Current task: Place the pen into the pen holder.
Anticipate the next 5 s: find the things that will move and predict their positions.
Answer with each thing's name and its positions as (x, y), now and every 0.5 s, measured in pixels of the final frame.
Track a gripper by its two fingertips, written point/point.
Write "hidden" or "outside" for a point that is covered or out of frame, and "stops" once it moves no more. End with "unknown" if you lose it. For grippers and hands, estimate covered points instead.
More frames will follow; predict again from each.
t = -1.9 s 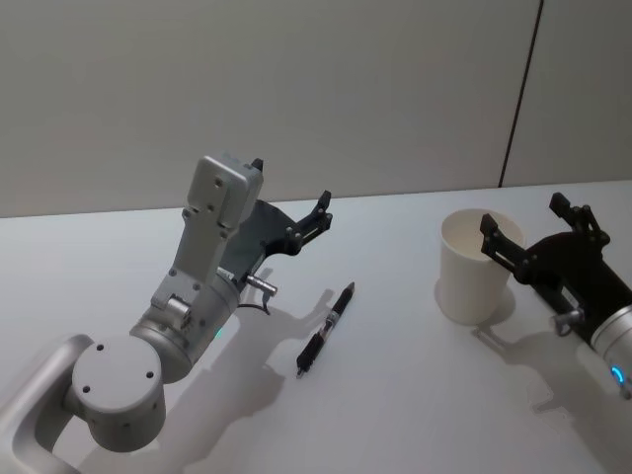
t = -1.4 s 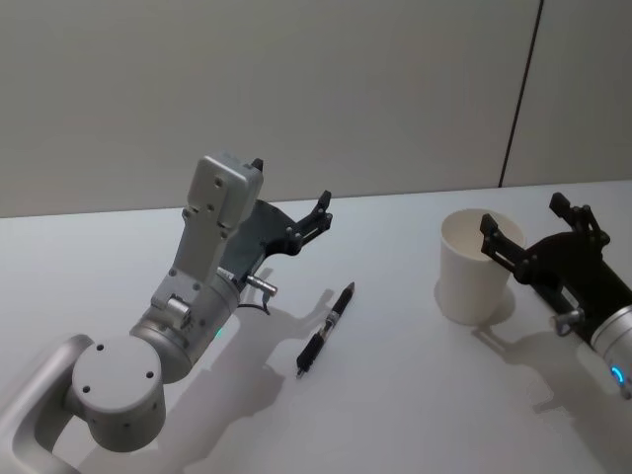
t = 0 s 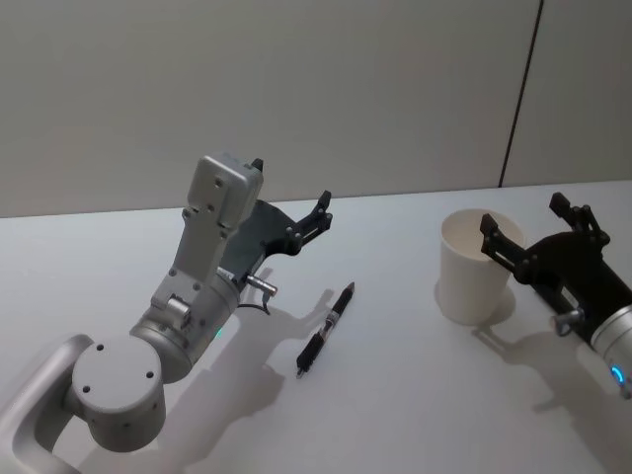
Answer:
robot's right gripper: (486, 219)/(553, 198) (475, 199)/(537, 176) (521, 134)/(582, 114) (587, 84)/outside (598, 117)/outside (595, 177)/outside (564, 233)/(615, 206) (537, 252)/(586, 225) (521, 269)/(568, 242) (513, 282)/(560, 256) (512, 286)/(560, 260)

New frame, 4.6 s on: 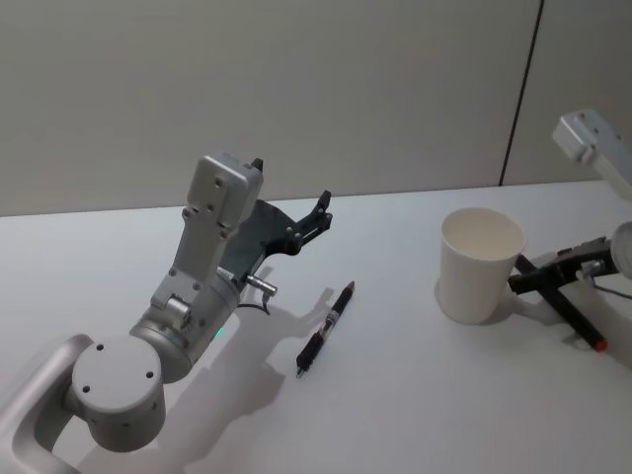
black marker with red ends: (556, 298) (556, 298) (556, 298) (556, 298) (556, 298) (556, 298) (557, 298) (559, 298) (563, 291) (574, 252) (584, 201)
robot's right gripper: (513, 283)/(561, 257) (511, 288)/(559, 262) (510, 293)/(558, 269) (515, 291)/(551, 274) (518, 289)/(548, 276) (521, 289)/(546, 277) (529, 286)/(541, 280) (531, 285)/(540, 281) (535, 272)/(545, 268) (544, 229)/(554, 224) (557, 171)/(569, 165)

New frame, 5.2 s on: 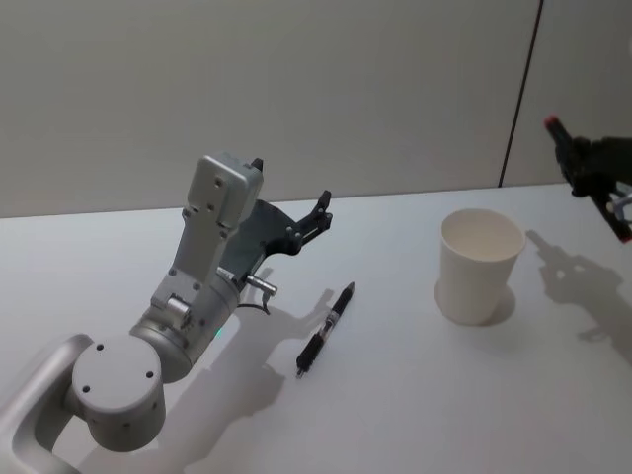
black marker with red ends: (589, 180) (554, 146) (526, 134) (507, 153) (493, 161) (486, 155) (476, 171) (466, 194) (460, 226) (465, 241) (470, 240)
robot's right gripper: (562, 149)/(574, 143) (541, 112)/(554, 107) (491, 98)/(503, 92) (477, 129)/(489, 124) (475, 125)/(487, 120) (467, 122)/(479, 116) (456, 141)/(468, 135) (445, 155)/(456, 149) (431, 162)/(461, 146) (417, 171)/(474, 141) (457, 147)/(519, 115)

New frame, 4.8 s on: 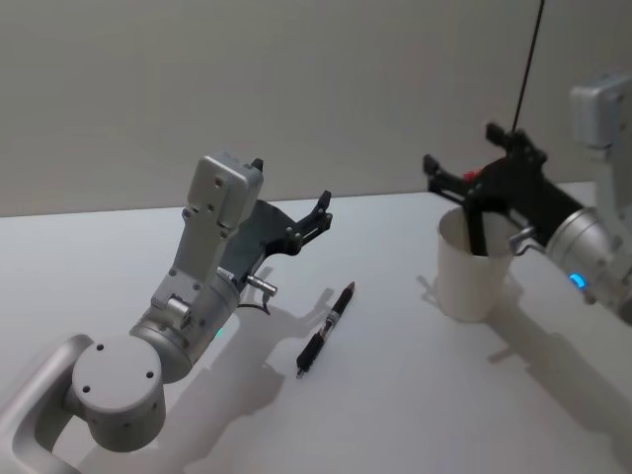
black marker with red ends: (478, 236) (457, 245) (469, 240) (462, 243) stops
robot's left gripper: (262, 166)/(325, 199) (262, 166)/(325, 199) (262, 166)/(325, 199) (264, 178)/(326, 211) (281, 227)/(338, 263) (308, 291)/(362, 330) (308, 308)/(361, 347) (303, 317)/(356, 356) (299, 320)/(353, 359) (298, 322)/(352, 358) (296, 319)/(352, 351)
robot's right gripper: (431, 157)/(491, 126) (522, 156)/(583, 125) (594, 191)/outside (618, 201)/outside (625, 203)/outside stops

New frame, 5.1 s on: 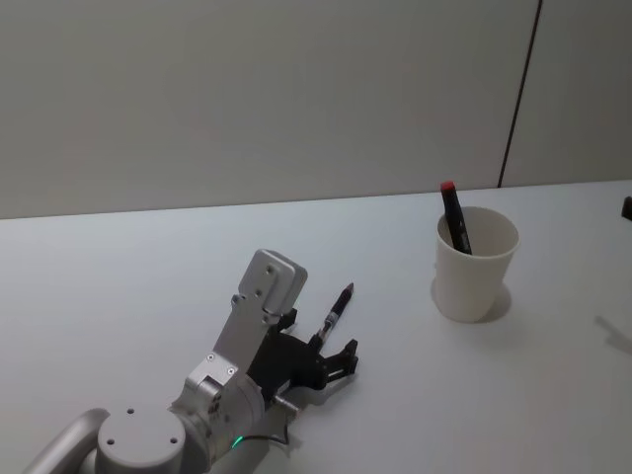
robot's left gripper: (295, 318)/(352, 350) (295, 317)/(352, 348) (297, 326)/(353, 359) (298, 329)/(354, 362) (308, 336)/(349, 361) (310, 338)/(345, 359) (312, 340)/(342, 358) (314, 342)/(338, 357) (316, 344)/(335, 355) (318, 346)/(332, 354) (320, 347)/(330, 353)

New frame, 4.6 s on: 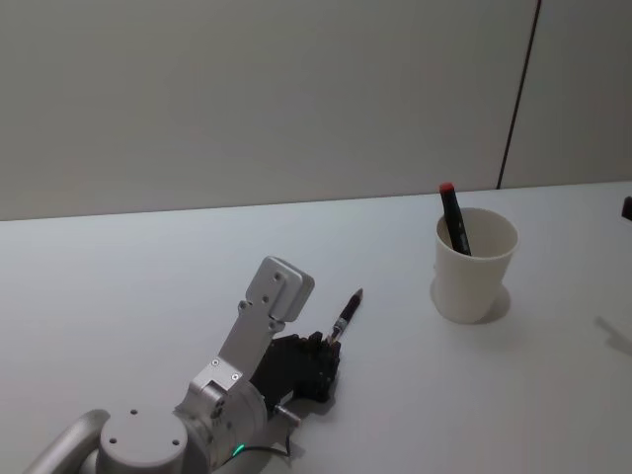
black ballpoint pen: (335, 334) (335, 333) (336, 332) (337, 324) (339, 290) (341, 257) (373, 201) (415, 149) (431, 129) (434, 123) (435, 123)
robot's left gripper: (318, 346)/(332, 354) (320, 347)/(330, 353) (320, 347)/(330, 353) (316, 340)/(326, 346) (307, 319)/(318, 325) (319, 273)/(330, 279) (353, 218)/(364, 226) (391, 166)/(401, 177) (403, 149)/(413, 161) (406, 144)/(417, 156) (407, 143)/(418, 155)
robot's right gripper: (627, 205)/outside (627, 205)/outside (627, 205)/outside (627, 205)/outside (627, 205)/outside (627, 205)/outside (627, 205)/outside (618, 210)/outside (580, 181)/(626, 148) (545, 129)/(582, 91) (536, 109)/(571, 69)

